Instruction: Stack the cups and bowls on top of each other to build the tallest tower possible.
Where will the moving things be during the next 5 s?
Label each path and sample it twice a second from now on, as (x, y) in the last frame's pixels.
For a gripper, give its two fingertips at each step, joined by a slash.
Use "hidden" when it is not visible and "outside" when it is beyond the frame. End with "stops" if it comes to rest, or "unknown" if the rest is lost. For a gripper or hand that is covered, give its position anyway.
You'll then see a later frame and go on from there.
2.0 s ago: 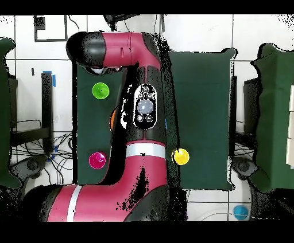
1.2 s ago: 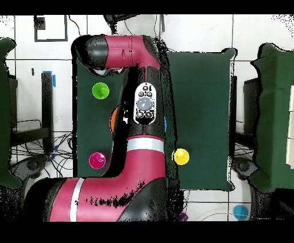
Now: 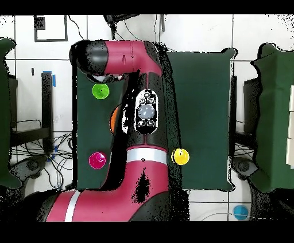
gripper: (113, 68)/(122, 74) (113, 68)/(121, 74) (107, 66)/(116, 72) (100, 66)/(110, 72) (100, 66)/(109, 71) (100, 67)/(109, 72) (93, 71)/(101, 75) (85, 72)/(93, 76) (88, 70)/(97, 75) (91, 73)/(100, 77) (92, 77)/(100, 81)

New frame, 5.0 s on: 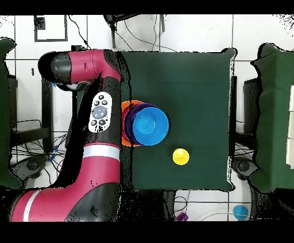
gripper: (92, 77)/(100, 81) (94, 81)/(102, 86) (96, 80)/(104, 85) (95, 81)/(103, 86) (92, 81)/(99, 86) (86, 80)/(94, 84) (86, 80)/(94, 85) (91, 86)/(99, 90) (95, 92)/(102, 96) (98, 94)/(103, 97) (101, 93)/(101, 93)

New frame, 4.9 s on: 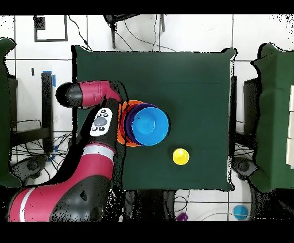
green cup: hidden hidden hidden (109, 80) (143, 72) (162, 72) (167, 73) (170, 74) (170, 75) (171, 76) (170, 82)
gripper: (101, 93)/(101, 93) (98, 88)/(98, 88) (94, 82)/(94, 82) (108, 70)/(108, 70) (139, 61)/(139, 61) (160, 60)/(160, 60) (166, 63)/(166, 63) (165, 64)/(165, 64) (166, 65)/(166, 65) (167, 65)/(167, 65) (165, 71)/(165, 71)

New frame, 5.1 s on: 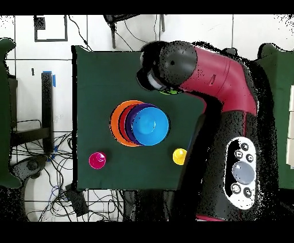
green cup: (169, 84) (165, 95) hidden hidden hidden hidden hidden hidden hidden hidden hidden
gripper: (164, 73)/(164, 73) (161, 84)/(161, 84) (159, 96)/(159, 96) (155, 105)/(155, 105) (151, 108)/(151, 108) (150, 107)/(150, 107) (149, 109)/(149, 109) (144, 122)/(144, 122) (141, 130)/(141, 130) (138, 133)/(138, 133) (138, 130)/(138, 130)

